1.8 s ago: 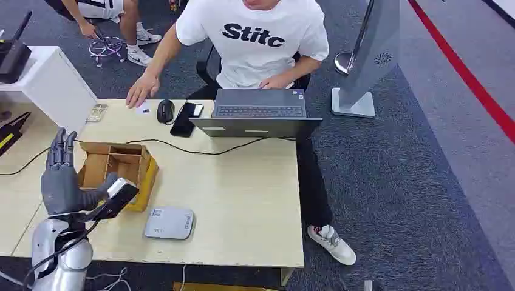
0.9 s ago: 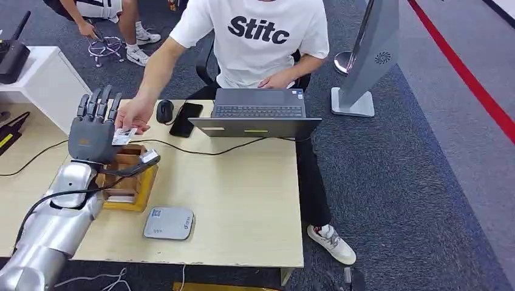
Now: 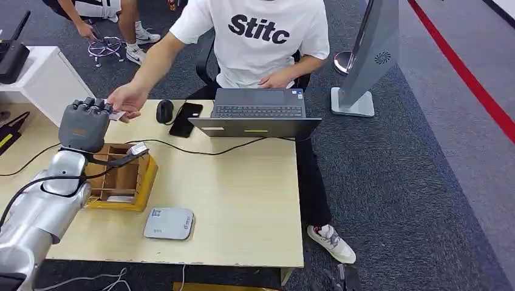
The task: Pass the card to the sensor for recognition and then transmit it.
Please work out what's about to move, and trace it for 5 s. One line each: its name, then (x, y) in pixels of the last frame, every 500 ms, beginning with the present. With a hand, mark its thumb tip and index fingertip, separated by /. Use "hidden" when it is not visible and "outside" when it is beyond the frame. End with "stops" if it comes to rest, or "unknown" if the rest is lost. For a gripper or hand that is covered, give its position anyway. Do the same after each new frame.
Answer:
white card: (113, 114) (138, 140) (140, 185) (139, 196) (141, 203) (144, 206) (154, 213) (163, 217) (167, 218) (171, 214) (150, 160)
yellow card: hidden (96, 113) (103, 96) (116, 180) (112, 201) (117, 202) stops
robot hand: (108, 115)/(109, 106) (131, 142)/(135, 135) (133, 190)/(135, 182) (133, 200)/(135, 193) (136, 206)/(138, 199) (142, 208)/(144, 201) (153, 215)/(156, 207) (160, 219)/(163, 211) (163, 221)/(167, 214) (167, 216)/(171, 208) (149, 164)/(151, 156)
human hand on the left: (113, 110)/(107, 109) (102, 111)/(92, 113) (105, 96)/(97, 96) (110, 179)/(103, 182) (97, 201)/(88, 203) (130, 106)/(125, 108) (154, 92)/(147, 94) (128, 108)/(122, 108) (120, 112)/(115, 112) (133, 105)/(129, 107) (148, 126)/(144, 131)
human hand on the right: (260, 82)/(262, 88) (260, 84)/(262, 88) (263, 86)/(266, 90) (272, 86)/(273, 91) (275, 86)/(276, 91) (270, 86)/(271, 91) (271, 86)/(272, 91) (264, 85)/(266, 90) (261, 85)/(263, 90) (264, 85)/(266, 90) (268, 82)/(270, 88)

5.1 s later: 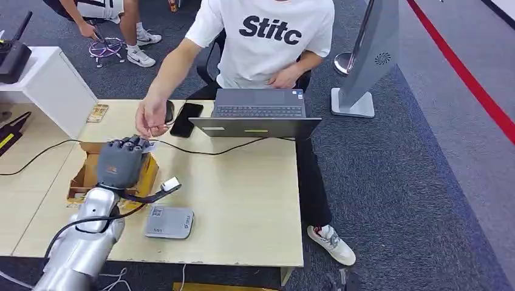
white card: (145, 147) (138, 125) (130, 110) (140, 113) stops
robot hand: (144, 151)/(146, 143) (132, 130)/(135, 123) (131, 146)/(132, 109) (121, 167)/(116, 129) (117, 202)/(112, 164) (113, 217)/(106, 180) (111, 218)/(103, 181) (109, 214)/(102, 176) (109, 214)/(105, 173) (115, 215)/(112, 175) (119, 214)/(117, 176)
human hand on the left: (151, 132)/(146, 137) (134, 115)/(129, 117) (130, 105)/(111, 108) (146, 99)/(139, 101) (203, 82)/(196, 86) (249, 66)/(245, 73) (263, 61)/(260, 70) (261, 63)/(257, 72) stops
human hand on the right: (269, 81)/(270, 88) (270, 80)/(271, 87) (270, 81)/(271, 88) (268, 82)/(269, 88) (263, 83)/(265, 88) (256, 73)/(256, 78) (251, 68)/(250, 74) (251, 71)/(250, 77) stops

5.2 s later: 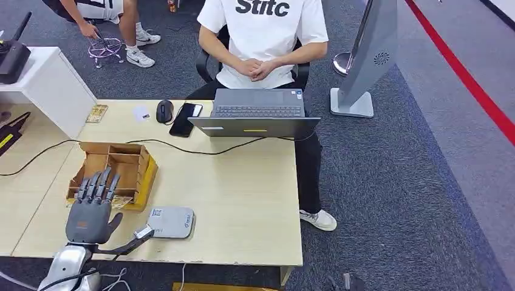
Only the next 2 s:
robot hand: (120, 214)/(118, 175) (123, 206)/(126, 199) (105, 177)/(104, 170) (87, 148)/(83, 142) (69, 119)/(62, 113)
human hand on the left: (260, 64)/(257, 74) (260, 64)/(257, 74) (215, 76)/(201, 79) (171, 88)/(145, 85) (126, 100)/(89, 90)

